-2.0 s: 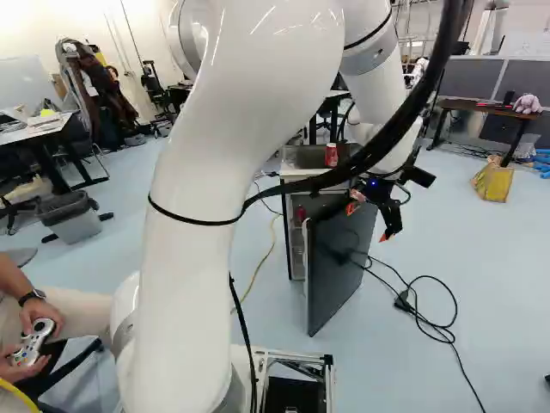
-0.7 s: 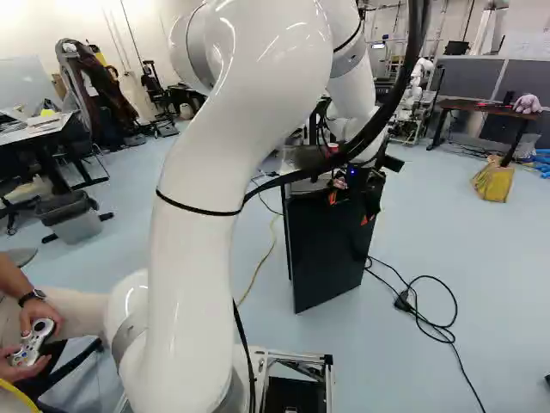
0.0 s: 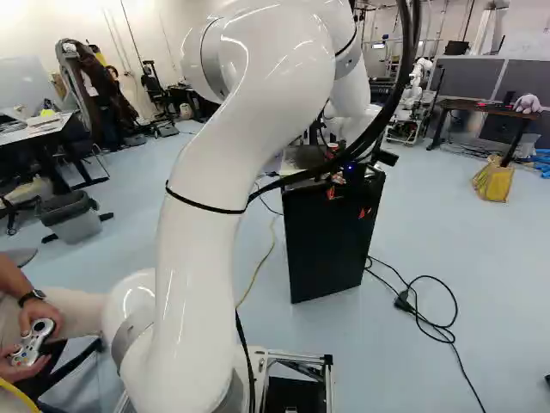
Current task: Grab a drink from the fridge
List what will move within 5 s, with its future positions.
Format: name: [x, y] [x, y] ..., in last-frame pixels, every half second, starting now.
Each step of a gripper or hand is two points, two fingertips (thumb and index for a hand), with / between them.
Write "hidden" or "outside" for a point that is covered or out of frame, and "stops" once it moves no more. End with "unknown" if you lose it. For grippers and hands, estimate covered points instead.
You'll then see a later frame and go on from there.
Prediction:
robot gripper: [330, 200]/[359, 218] [329, 197]/[358, 214] [329, 195]/[358, 211] [328, 192]/[357, 208] [327, 190]/[357, 205] [326, 193]/[356, 209] [327, 197]/[358, 214] [329, 194]/[364, 213] [331, 186]/[371, 207] [327, 186]/[368, 197] [321, 176]/[362, 182]

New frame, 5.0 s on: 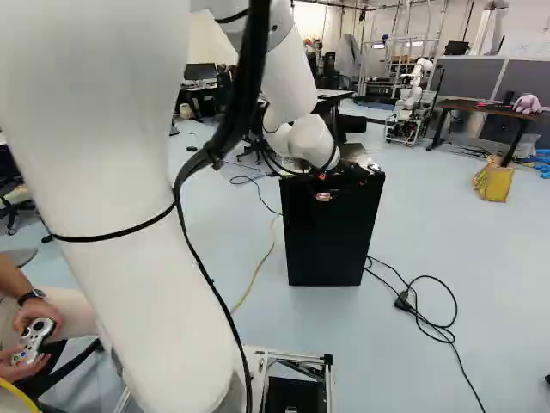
robot gripper: [321, 176]/[362, 182] [315, 168]/[357, 171] [313, 160]/[355, 162] [315, 157]/[355, 159] [316, 158]/[354, 159] [316, 160]/[353, 162] [317, 160]/[351, 162] [318, 158]/[350, 160] [320, 156]/[349, 157] [322, 156]/[345, 157] [324, 156]/[342, 157]
hand on the right: [18, 331]/[54, 335] [19, 331]/[54, 335] [22, 333]/[54, 335] [24, 334]/[54, 335] [25, 334]/[54, 335] [26, 334]/[54, 335] [26, 333]/[54, 335] [27, 332]/[55, 334] [28, 331]/[55, 334] [31, 329]/[55, 334] [34, 327]/[55, 334]

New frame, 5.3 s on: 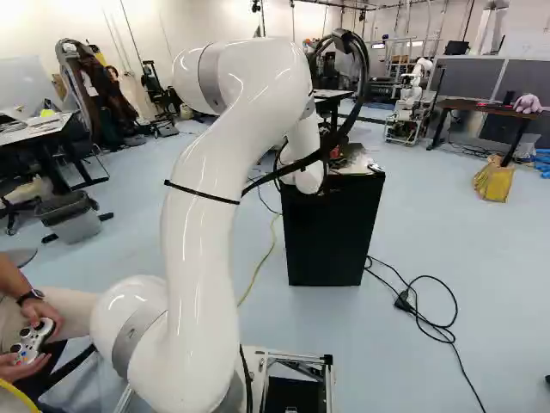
red soda can: [332, 155] [332, 151] [332, 148] [331, 146] [329, 144] [322, 142] [307, 144] [290, 153] [272, 167] [259, 181] [254, 189]
robot gripper: [326, 156]/[339, 157] [325, 152]/[339, 153] [325, 149]/[339, 150] [324, 147]/[338, 147] [322, 145]/[336, 146] [315, 144]/[330, 145] [300, 147]/[316, 148] [282, 155]/[298, 156] [264, 169]/[282, 170] [251, 183]/[270, 184] [245, 191]/[266, 192]
hand on the left: [18, 355]/[48, 355] [20, 355]/[47, 356] [22, 355]/[47, 356] [27, 361]/[46, 364] [27, 368]/[43, 373] [25, 366]/[39, 373] [29, 356]/[44, 362] [36, 347]/[50, 352] outside outside outside
hand on the right: [36, 326]/[55, 334] [36, 326]/[55, 334] [35, 327]/[54, 334] [39, 336]/[57, 340] [39, 345]/[56, 346] [35, 345]/[54, 345] [36, 337]/[57, 337] [44, 325]/[65, 325] outside outside outside

